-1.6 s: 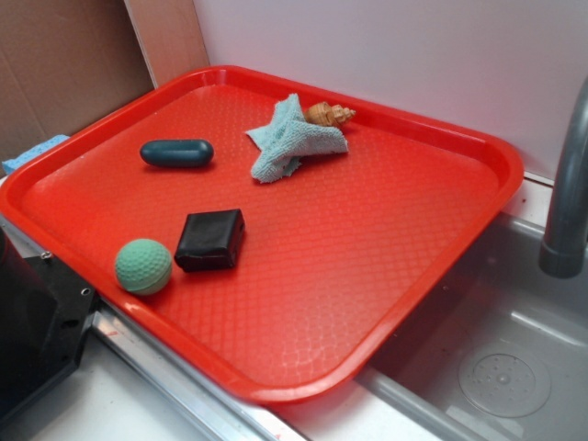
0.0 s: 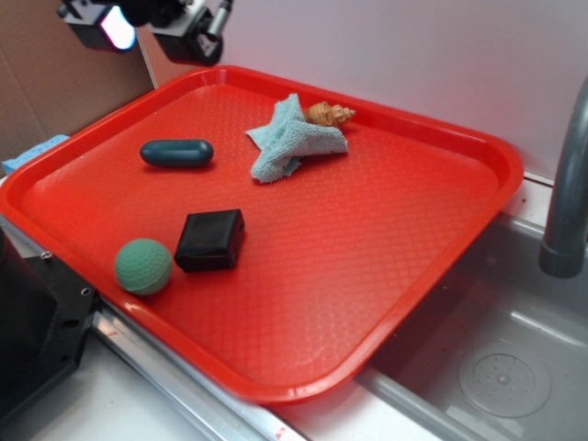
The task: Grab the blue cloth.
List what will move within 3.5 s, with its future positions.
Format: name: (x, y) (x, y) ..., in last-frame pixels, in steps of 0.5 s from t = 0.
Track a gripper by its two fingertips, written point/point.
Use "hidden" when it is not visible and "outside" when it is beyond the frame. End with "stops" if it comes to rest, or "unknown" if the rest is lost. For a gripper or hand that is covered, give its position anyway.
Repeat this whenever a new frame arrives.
light blue cloth: (293, 140) (293, 140) (294, 140) (298, 137) (294, 134) (276, 127) (220, 106) (175, 89)
robot's right gripper: (128, 49)/(198, 57) (210, 96)/(274, 105) (234, 133)/(295, 149) (258, 142)/(315, 157) (270, 143)/(305, 149) (276, 148)/(292, 151) (229, 111)/(246, 113) (162, 83)/(180, 85)

